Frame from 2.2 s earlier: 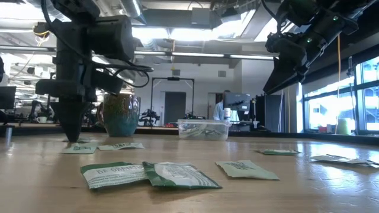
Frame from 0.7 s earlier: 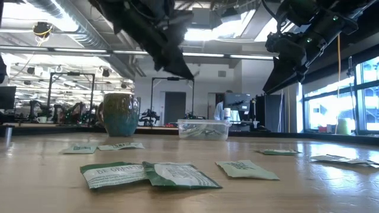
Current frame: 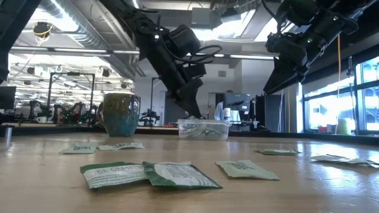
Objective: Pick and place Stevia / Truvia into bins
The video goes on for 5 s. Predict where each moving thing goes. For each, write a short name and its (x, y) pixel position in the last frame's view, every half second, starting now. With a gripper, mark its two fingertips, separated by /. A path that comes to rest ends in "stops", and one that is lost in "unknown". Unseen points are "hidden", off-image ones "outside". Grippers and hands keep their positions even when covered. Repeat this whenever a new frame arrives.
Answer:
pale green stevia packet: (121, 146) (121, 146) (121, 146) (121, 146) (120, 147) (121, 147) (158, 114) (188, 98) (199, 112) (199, 123) (199, 124)
robot's left gripper: (199, 117)/(199, 117) (201, 98)/(203, 98) (160, 89)/(159, 88) (135, 114)/(132, 114) (127, 147)/(124, 148) (124, 151)/(122, 152) (140, 129)/(140, 129) (202, 86)/(202, 86) (203, 110)/(203, 110) (202, 107)/(203, 107) (199, 74)/(199, 73)
robot's right gripper: (264, 92)/(267, 94) (266, 93)/(268, 95) (266, 93)/(269, 95) (265, 92)/(268, 94) (264, 91)/(266, 93) (264, 91)/(267, 93) (264, 91)/(267, 93) (265, 92)/(267, 94) (265, 92)/(267, 94) (264, 91)/(266, 93) (268, 63)/(261, 66)

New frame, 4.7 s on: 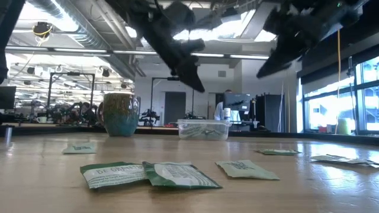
green and white sweetener packet: (278, 152) (278, 152) (278, 152) (280, 151) (267, 128) (231, 94) (212, 103) (211, 121) (210, 124) stops
robot's left gripper: (202, 92)/(203, 92) (193, 62)/(194, 60) (189, 48)/(190, 45) (189, 48)/(189, 45) (188, 48)/(188, 45) (181, 58)/(181, 55) (174, 67)/(173, 64) (172, 69)/(171, 67) stops
robot's right gripper: (259, 74)/(258, 78) (269, 74)/(261, 76) (276, 132)/(265, 130) (278, 153)/(274, 151) (273, 133)/(272, 132) (227, 93)/(227, 93) (211, 104)/(211, 104) (209, 119)/(209, 119) (217, 119)/(217, 117) (275, 72)/(271, 76) (329, 104)/(316, 105)

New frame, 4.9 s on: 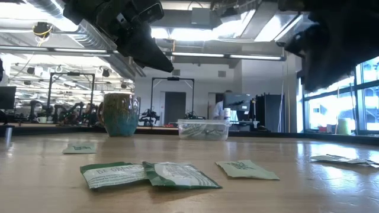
pale sweetener packet: (342, 160) (342, 160) (337, 153) (325, 135) (298, 117) (229, 101) (213, 104) (212, 112) (212, 114) (213, 116) (212, 124)
robot's left gripper: (172, 70)/(171, 67) (172, 70)/(171, 67) (172, 70)/(171, 68) (172, 70)/(171, 68) (167, 70)/(165, 67) (128, 91)/(124, 88) (119, 94)/(114, 91) (119, 94)/(115, 91) (119, 94)/(115, 91) (119, 94)/(115, 91) (108, 99)/(104, 96)
robot's right gripper: (323, 89)/(310, 92) (341, 147)/(331, 144) (346, 164)/(335, 160) (343, 164)/(341, 164) (289, 107)/(289, 107) (226, 100)/(226, 100) (211, 103)/(211, 103) (210, 112)/(210, 112) (211, 113)/(211, 113) (212, 114)/(212, 114) (216, 107)/(216, 107)

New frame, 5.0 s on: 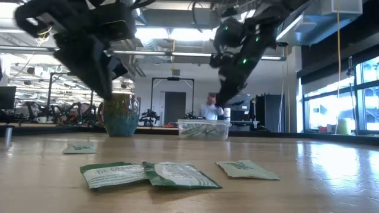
pale green stevia packet: (80, 149) (80, 149) (79, 148) (80, 147) (81, 147) (99, 131) (142, 94) (192, 82) (199, 105) (196, 121) (197, 124)
robot's left gripper: (108, 99)/(104, 96) (85, 117)/(81, 117) (85, 148)/(78, 148) (80, 150)/(78, 150) (76, 155)/(67, 156) (73, 145)/(72, 145) (144, 97)/(143, 97) (189, 82)/(189, 82) (200, 107)/(201, 108) (198, 124)/(199, 125) (203, 82)/(205, 82)
robot's right gripper: (216, 107)/(216, 107) (229, 90)/(229, 91) (230, 91)/(231, 92) (230, 91)/(231, 92) (231, 91)/(231, 92) (233, 93)/(234, 94) (245, 82)/(243, 84) (251, 77)/(248, 80) (245, 73)/(242, 76) (248, 75)/(245, 78) (248, 68)/(245, 71)

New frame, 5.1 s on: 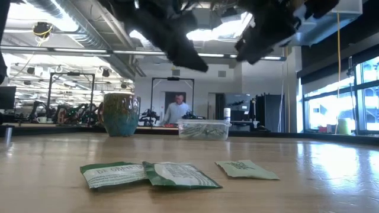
pale green stevia packet: (246, 170) (246, 170) (246, 170) (249, 167) (255, 165) (257, 165) (257, 165) (257, 166) (258, 165) (253, 150) (224, 85)
robot's left gripper: (206, 71)/(207, 70) (213, 23)/(208, 14) (213, 0)/outside (211, 6)/outside (201, 18)/(199, 7) (201, 18)/(198, 7) (201, 18)/(198, 8) (201, 18)/(198, 7) (198, 22)/(195, 11) (191, 20)/(188, 10) (173, 22)/(171, 14)
robot's right gripper: (243, 57)/(239, 61) (236, 79)/(228, 82) (241, 153)/(230, 152) (243, 172)/(241, 172) (262, 186)/(255, 183) (267, 189)/(260, 186) (271, 189)/(263, 187) (273, 189)/(261, 185) (266, 186)/(261, 184) (267, 163)/(266, 163) (224, 79)/(224, 79)

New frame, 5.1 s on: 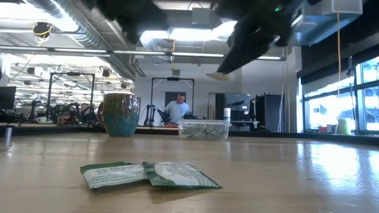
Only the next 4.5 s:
pale green stevia packet: (220, 76) (215, 108) (213, 115) (212, 121) (212, 123) (212, 123) (212, 123) hidden hidden hidden
robot's left gripper: (169, 25)/(167, 17) (159, 42)/(156, 37) (159, 44)/(156, 39) (159, 45)/(156, 38) (158, 47)/(155, 40) (152, 57)/(148, 51) stops
robot's right gripper: (219, 78)/(219, 78) (209, 107)/(209, 107) (212, 126)/(212, 126) (211, 123)/(212, 122) (202, 90)/(202, 91) (213, 39)/(205, 45) (198, 71)/(186, 75) (195, 155)/(181, 151) (195, 192)/(183, 185) (195, 192)/(183, 185)

